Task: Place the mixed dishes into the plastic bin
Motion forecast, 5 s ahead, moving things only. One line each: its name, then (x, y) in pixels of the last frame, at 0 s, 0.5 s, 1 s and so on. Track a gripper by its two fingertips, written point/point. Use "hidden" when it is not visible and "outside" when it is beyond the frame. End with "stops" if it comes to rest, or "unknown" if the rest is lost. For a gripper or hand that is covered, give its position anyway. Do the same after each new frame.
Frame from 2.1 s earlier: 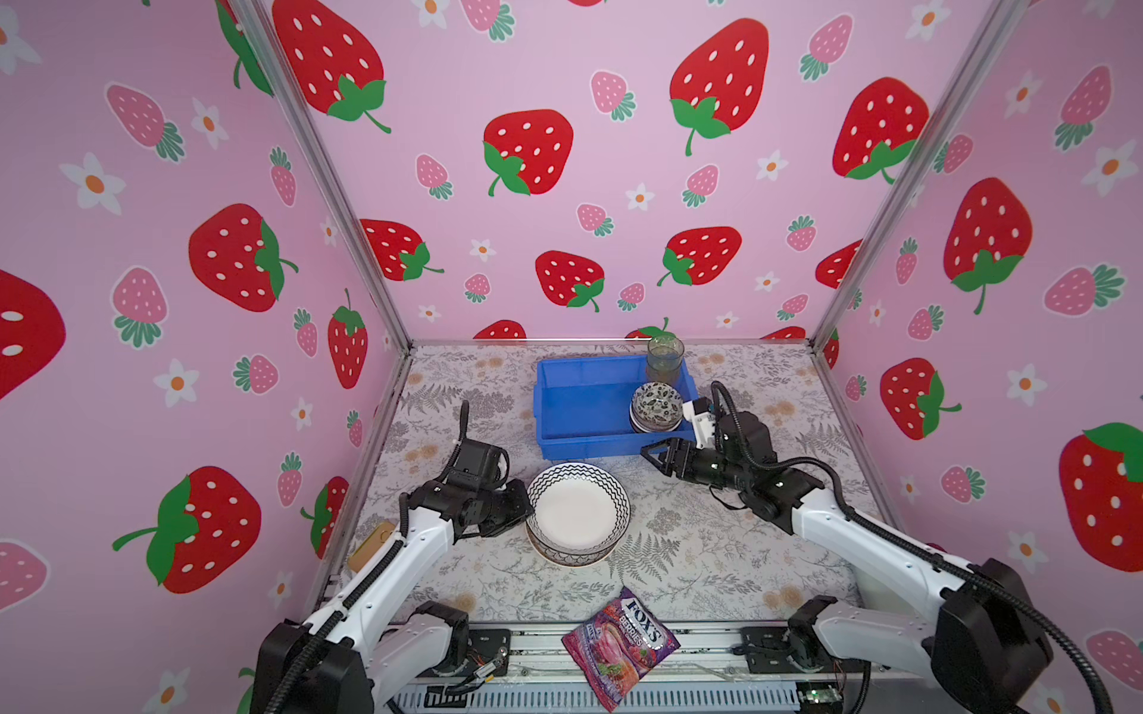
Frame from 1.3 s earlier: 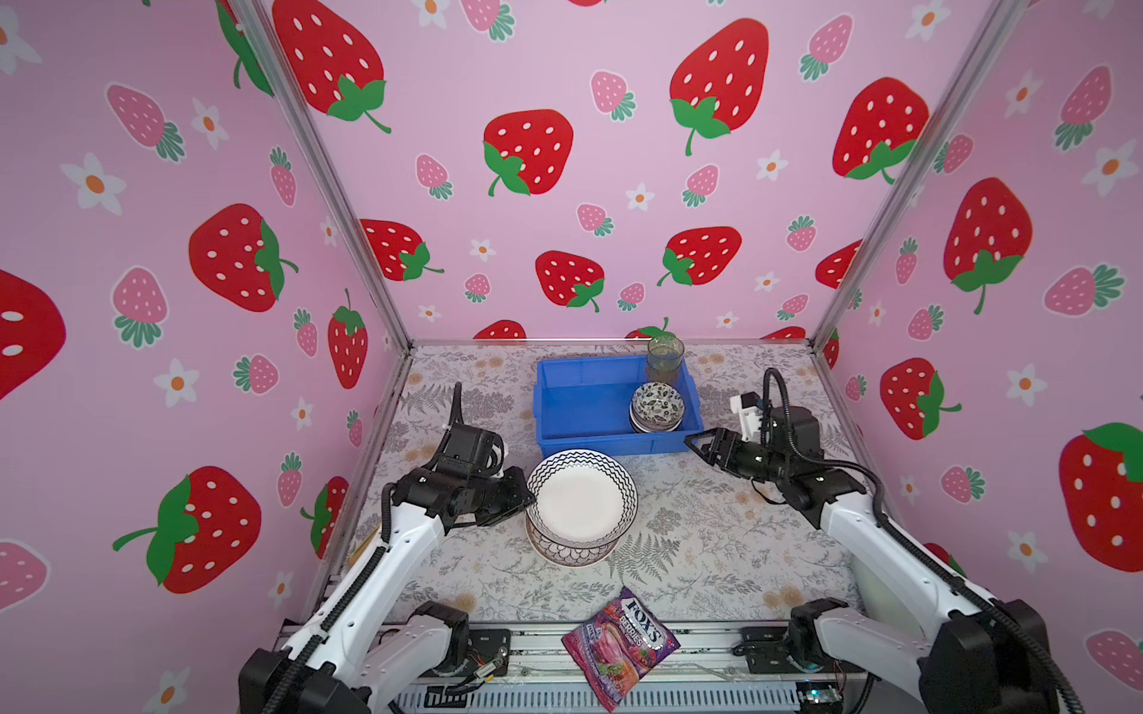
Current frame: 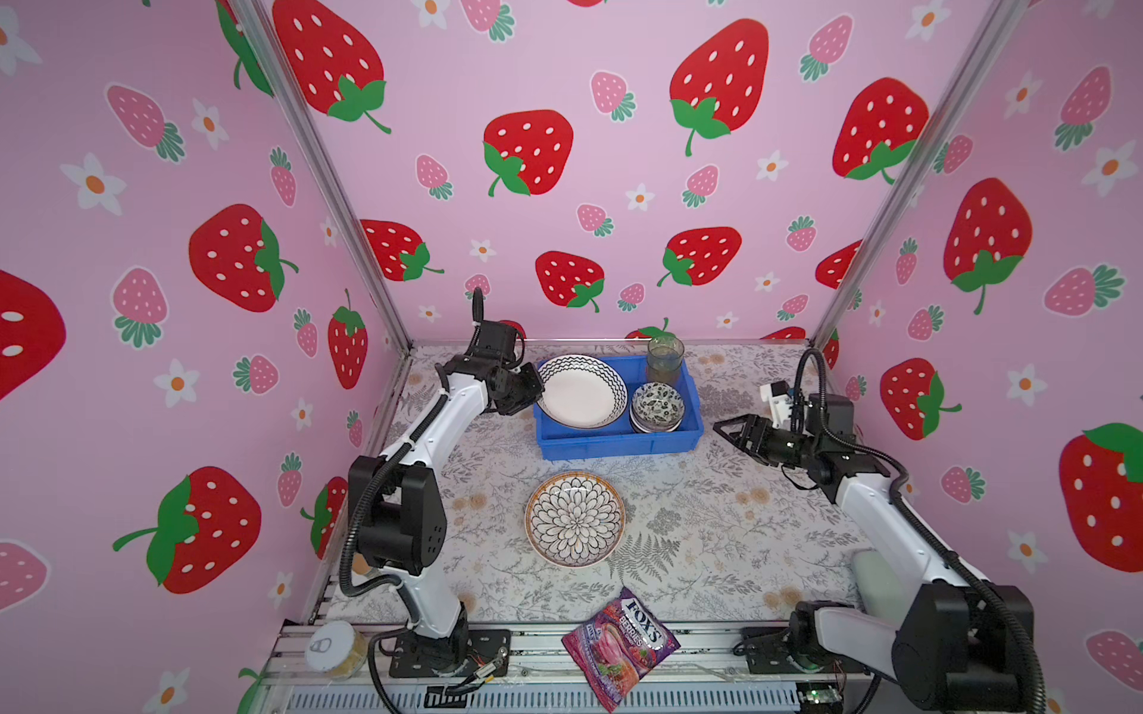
robot's left gripper: (539, 392)/(540, 391) (543, 392)/(544, 391) (551, 394)/(552, 393) (552, 394)/(554, 393) (553, 403)/(554, 402) (555, 405)/(557, 404) (555, 405)/(563, 398) (555, 407)/(569, 397) (550, 423)/(567, 412) (545, 428)/(566, 415) (539, 416)/(567, 401)

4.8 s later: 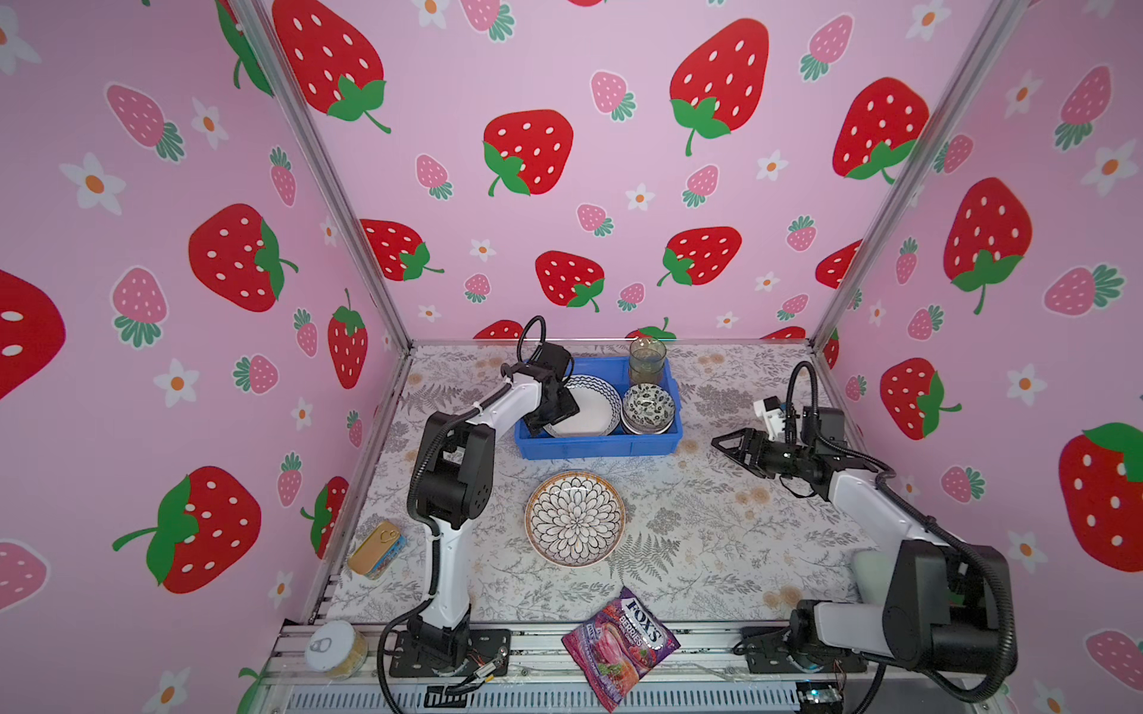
floral plate with orange rim: (575, 518) (575, 518) (575, 518) (575, 518) (575, 518) (575, 518) (576, 518) (581, 520) (592, 513) (597, 510) (599, 506)
robot's left gripper: (543, 422)/(568, 407) (530, 406)/(565, 388) (496, 435)/(537, 414) (510, 526)/(546, 507) (511, 527)/(546, 506) (505, 528)/(539, 504) (503, 528)/(537, 503) (505, 534)/(539, 510) (520, 525)/(554, 507) (541, 516)/(566, 507) (555, 509)/(563, 507)
robot's right gripper: (715, 441)/(726, 450) (716, 440)/(727, 449) (698, 445)/(715, 451) (652, 497)/(671, 500) (617, 519)/(637, 522) (605, 509)/(618, 511) (605, 514)/(610, 515) (616, 510)/(618, 510) (626, 506)/(627, 506) (630, 503)/(632, 503) (634, 492)/(635, 493)

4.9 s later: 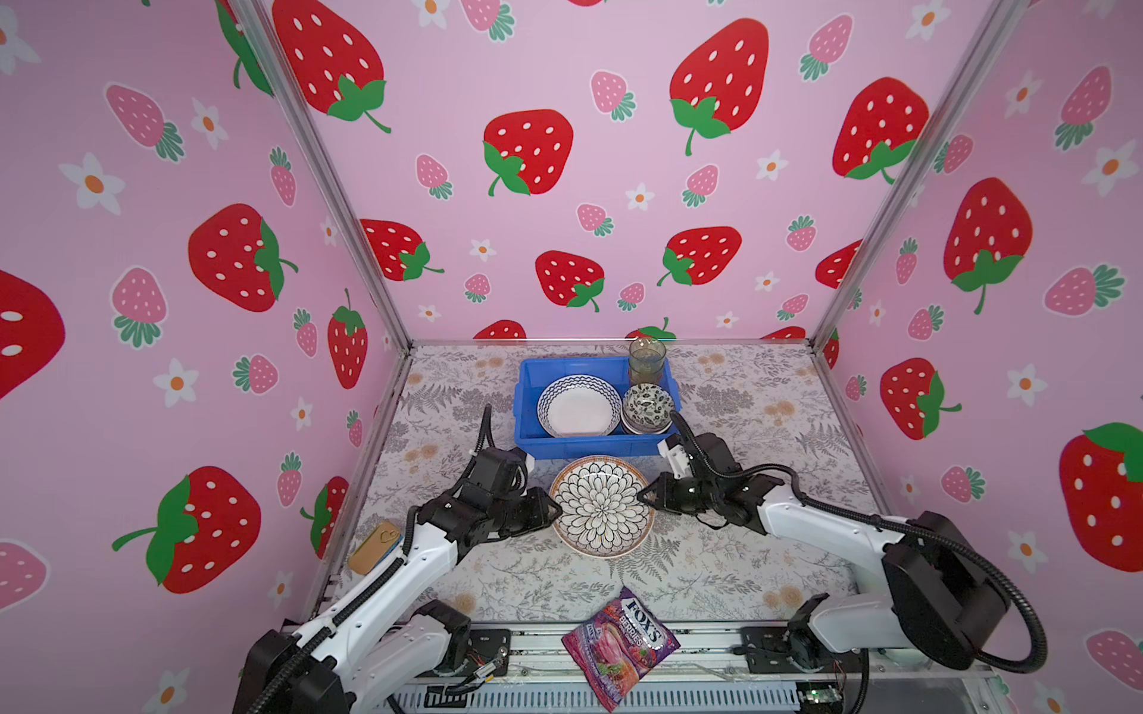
floral plate with orange rim: (600, 507) (593, 500) (589, 504) (578, 465) (574, 427) (572, 391) (579, 384) (583, 387) (580, 392) stops
robot's left gripper: (554, 510)/(564, 507) (553, 505)/(556, 504) (550, 509)/(552, 508) (538, 485)/(540, 483) (531, 422)/(533, 421) (536, 399)/(538, 397) (544, 396)/(546, 394) (551, 395)/(553, 393) (548, 403)/(549, 401) (548, 405)/(550, 403) (549, 415)/(551, 413)
robot's right gripper: (635, 496)/(636, 496) (629, 488)/(630, 489) (627, 463)/(636, 465) (664, 423)/(684, 429) (698, 433)/(718, 442) (717, 444)/(738, 454) (718, 453)/(739, 465) stops

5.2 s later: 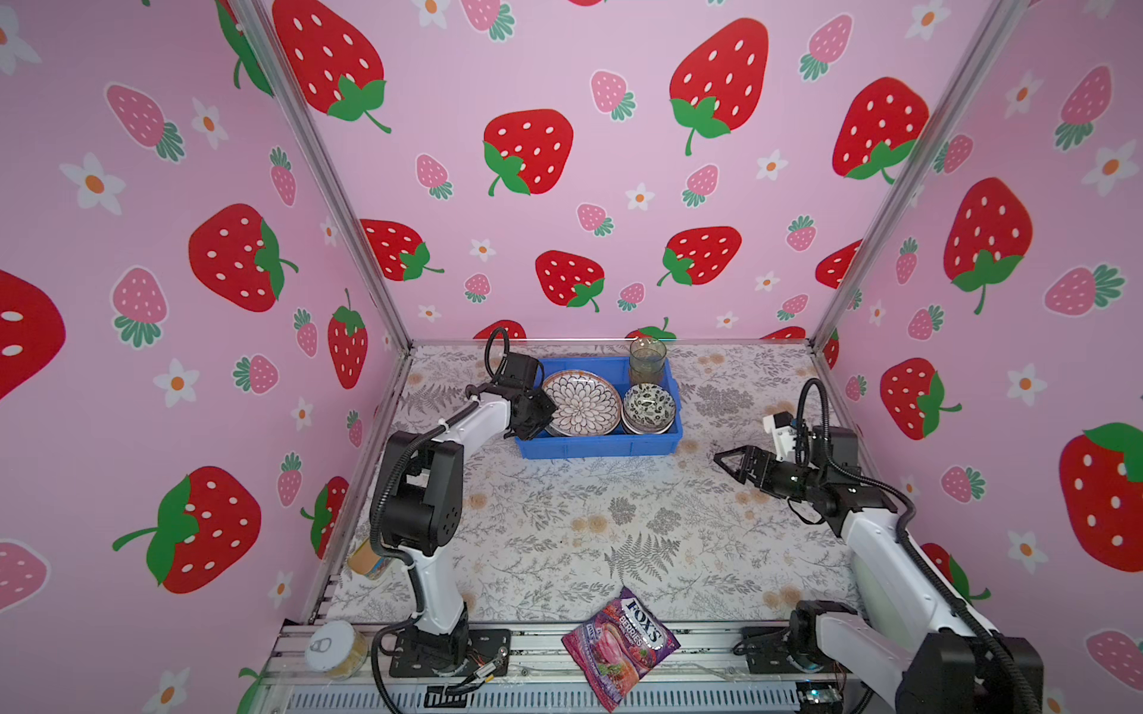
robot's left gripper: (549, 415)/(551, 413) (548, 418)/(555, 411) (544, 420)/(557, 409) (534, 423)/(560, 406) (526, 395)/(563, 375) (482, 413)/(527, 401) (443, 456)/(492, 447) (438, 459)/(484, 451) (434, 454)/(477, 447) (443, 445)/(485, 439) (454, 437)/(494, 432)
robot's right gripper: (718, 457)/(739, 467) (717, 458)/(739, 469) (717, 458)/(738, 469) (716, 459)/(737, 470) (716, 449)/(739, 460) (731, 414)/(760, 427) (740, 392)/(773, 402) (750, 423)/(789, 427) (764, 434)/(807, 440) (759, 430)/(803, 434) (755, 428)/(798, 430)

